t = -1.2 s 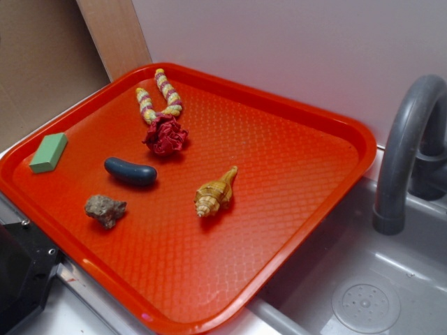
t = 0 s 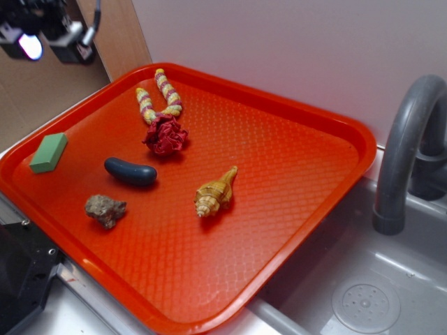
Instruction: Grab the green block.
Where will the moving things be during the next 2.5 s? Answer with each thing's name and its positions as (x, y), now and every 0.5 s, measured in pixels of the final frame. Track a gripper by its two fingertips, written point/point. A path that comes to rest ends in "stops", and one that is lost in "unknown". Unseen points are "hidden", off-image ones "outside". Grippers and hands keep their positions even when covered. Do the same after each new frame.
green block: (48, 153) (48, 153) (48, 153) (57, 152) (56, 147) (75, 96)
robot's right gripper: (30, 53)/(73, 56) (25, 112)/(65, 113) (22, 151)/(60, 155) (51, 161)/(75, 166) (56, 157)/(79, 164) (87, 86)/(112, 100)

